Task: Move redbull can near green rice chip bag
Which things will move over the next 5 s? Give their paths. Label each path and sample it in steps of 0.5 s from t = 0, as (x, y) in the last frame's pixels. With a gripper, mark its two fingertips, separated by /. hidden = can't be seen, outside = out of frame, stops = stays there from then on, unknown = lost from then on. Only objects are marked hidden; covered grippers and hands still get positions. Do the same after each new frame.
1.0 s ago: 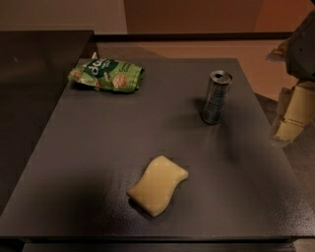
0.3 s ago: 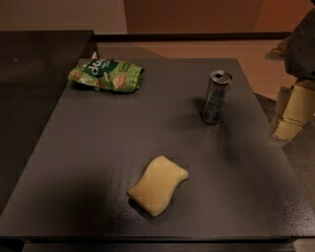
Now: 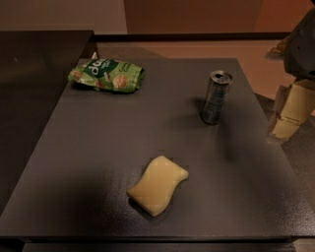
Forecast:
silver redbull can: (216, 97) (216, 97) (216, 97) (216, 97) (216, 97) (214, 98) (211, 96) (201, 87) (191, 76) (180, 69) (168, 63)
robot gripper with tan fingers: (274, 141)/(268, 56) (237, 126)/(250, 58) (214, 117)/(232, 75) (211, 116)/(227, 78) (207, 116)/(221, 80) (209, 106)/(215, 88) (209, 100)/(213, 87) (200, 90)/(203, 77) (190, 79)/(193, 66) (178, 71)/(181, 59) (165, 64)/(169, 53)

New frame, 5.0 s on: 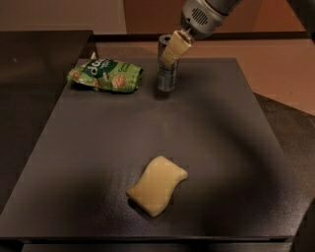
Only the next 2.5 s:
silver redbull can: (168, 63) (156, 61) (148, 66) (145, 72) (144, 74) (144, 76)
robot gripper with tan fingers: (165, 64)/(169, 53) (154, 61)/(158, 50) (145, 64)/(150, 54) (141, 70)/(146, 60) (141, 74)/(145, 63) (140, 78)/(144, 66)

